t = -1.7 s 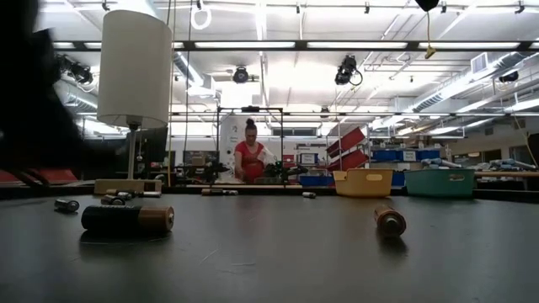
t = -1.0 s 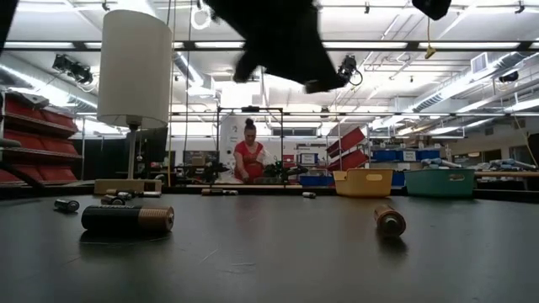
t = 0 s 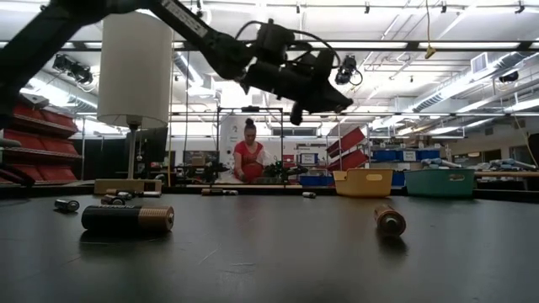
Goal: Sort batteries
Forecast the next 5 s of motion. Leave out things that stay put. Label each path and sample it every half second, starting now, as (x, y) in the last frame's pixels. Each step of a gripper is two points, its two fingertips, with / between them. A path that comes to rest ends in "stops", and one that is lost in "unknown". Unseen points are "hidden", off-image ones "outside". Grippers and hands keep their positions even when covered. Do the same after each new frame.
small battery: (344, 109) (354, 122) hidden hidden hidden hidden hidden hidden hidden hidden hidden
left gripper: (349, 104)/(353, 101) (357, 120)/(361, 116) (361, 135)/(371, 125) (350, 90)/(358, 82) (296, 67)/(304, 61) (261, 47)/(270, 39) (226, 28)/(237, 18) outside outside outside outside
right gripper: outside outside outside outside (358, 27)/(393, 49) (375, 80)/(411, 89) (392, 133)/(429, 129) (382, 146)/(428, 145) (365, 149)/(422, 155) (357, 201)/(413, 211) (367, 225)/(411, 235)

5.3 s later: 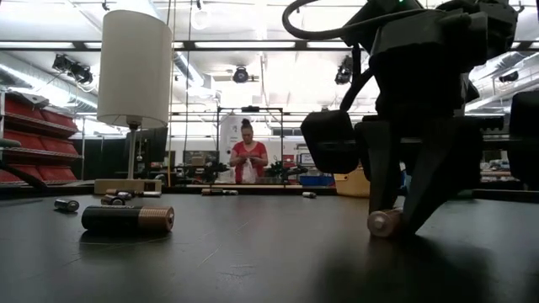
copper and black battery: (389, 221) (357, 189) (338, 161) (360, 152) hidden hidden hidden hidden hidden hidden hidden
left gripper: outside outside outside (226, 1)/(230, 3) (228, 6)/(234, 6) (232, 28)/(241, 19) (228, 30)/(235, 21) (228, 45)/(232, 40) (193, 70)/(198, 61) (190, 67)/(195, 57) (190, 66)/(195, 56)
right gripper: (376, 226)/(406, 235) (352, 191)/(368, 197) (337, 161)/(343, 164) (358, 154)/(364, 155) (358, 143)/(365, 146) (337, 110)/(342, 117) (310, 146)/(318, 153) (296, 171)/(307, 174) (309, 182)/(319, 186) (313, 192)/(321, 193) (318, 196)/(323, 199)

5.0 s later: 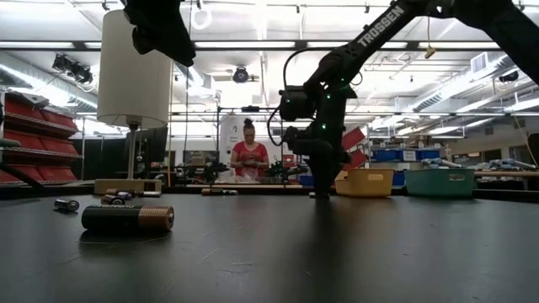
silver and black battery: (319, 195) (320, 195) (328, 196) (329, 196) (329, 196) (331, 197) (323, 175) (346, 137) (398, 142) (423, 147) hidden
left gripper: (190, 66)/(195, 56) (189, 64)/(195, 52) (198, 57)/(204, 45) (210, 50)/(216, 38) (209, 48)/(215, 36) (209, 48)/(215, 36) (218, 39)/(224, 26) (229, 26)/(236, 14) (229, 27)/(236, 15) (228, 29)/(236, 16) (203, 40)/(212, 27)
right gripper: (318, 196)/(323, 199) (323, 197)/(327, 200) (326, 190)/(329, 193) (316, 178)/(319, 181) (323, 195)/(325, 199) (325, 198)/(327, 201) (318, 178)/(321, 180) (342, 140)/(344, 141) (396, 144)/(399, 145) (408, 147)/(412, 148) (368, 136)/(372, 139)

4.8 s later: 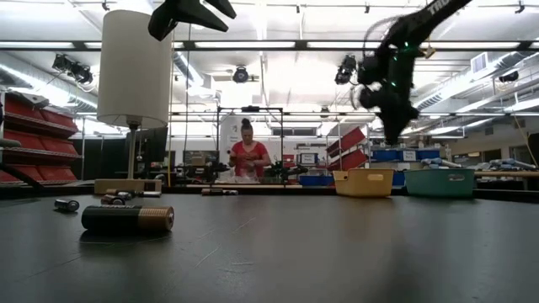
silver and black battery: (67, 205) (67, 205) (67, 205) (67, 205) (67, 205) (67, 205) (67, 205) (69, 205) (79, 204) (143, 176) (241, 129)
black and copper battery: (113, 201) (113, 201) (113, 201) (113, 201) (113, 201) (113, 201) (113, 201) (113, 201) (119, 201) (130, 201) (144, 201)
left gripper: (227, 30)/(235, 18) (166, 55)/(178, 41) (104, 80)/(121, 65) (56, 149)/(86, 138) (42, 190)/(83, 184) (53, 195)/(89, 193) (50, 210)/(85, 207) (62, 214)/(76, 210) (78, 214)/(86, 209) (143, 183)/(151, 178) (242, 132)/(248, 128)
right gripper: (389, 144)/(393, 146) (336, 124)/(339, 129) (283, 103)/(285, 113) (266, 75)/(267, 89) (270, 55)/(269, 71) (270, 51)/(269, 66) (270, 46)/(269, 62) (273, 34)/(272, 51) (281, 33)/(281, 49) (306, 35)/(308, 49) (341, 37)/(345, 49)

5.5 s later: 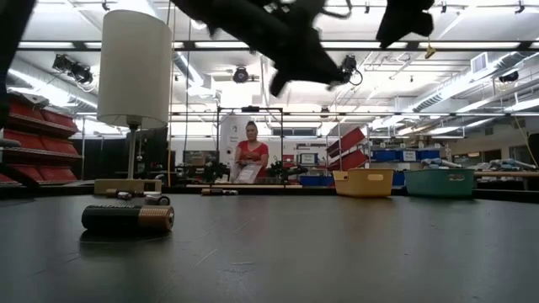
silver and black battery: (339, 82) (344, 66) (349, 50) (354, 36) (355, 34) (354, 35) (359, 46) (383, 84) (407, 121) (427, 151) hidden
black and copper battery: (157, 200) (176, 200) (195, 200) (215, 200) (236, 199) (258, 199) (279, 198) (298, 198) (317, 197) (336, 196) (351, 195)
left gripper: (341, 81)/(345, 77) (346, 65)/(349, 61) (352, 48)/(354, 44) (357, 35)/(357, 29) (358, 31)/(359, 26) (358, 34)/(358, 27) (356, 45)/(355, 30) (352, 50)/(353, 35) (349, 56)/(351, 40) (346, 60)/(349, 43) (346, 60)/(349, 42)
right gripper: (376, 38)/(382, 49) (367, 44)/(372, 55) (357, 50)/(363, 60) (348, 52)/(354, 63) (345, 40)/(349, 52) (346, 41)/(347, 47) (353, 49)/(354, 56) (378, 87)/(381, 91) (404, 124)/(408, 125) (424, 155)/(431, 155) (424, 166)/(440, 165)

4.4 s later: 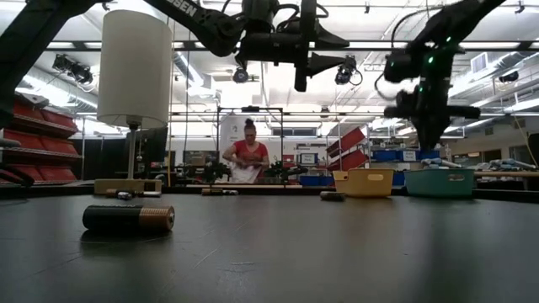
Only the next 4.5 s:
black and copper battery: (333, 196) (348, 195) (363, 195) (366, 195) (366, 195) (366, 195) (366, 195) (366, 195) (366, 195) hidden
left gripper: (346, 61)/(349, 44) (346, 60)/(349, 42) (339, 62)/(342, 48) (329, 55)/(333, 44) (334, 47)/(339, 35) (335, 47)/(340, 35) (332, 52)/(337, 39) (329, 56)/(334, 44) (328, 58)/(333, 45) (325, 62)/(330, 50)
right gripper: (424, 153)/(430, 153) (424, 164)/(439, 163) (405, 136)/(418, 137) (376, 137)/(387, 143) (381, 160)/(389, 165) (374, 179)/(383, 183) (366, 185)/(373, 189) (365, 186)/(373, 189) (355, 197)/(366, 200) (345, 195)/(356, 199)

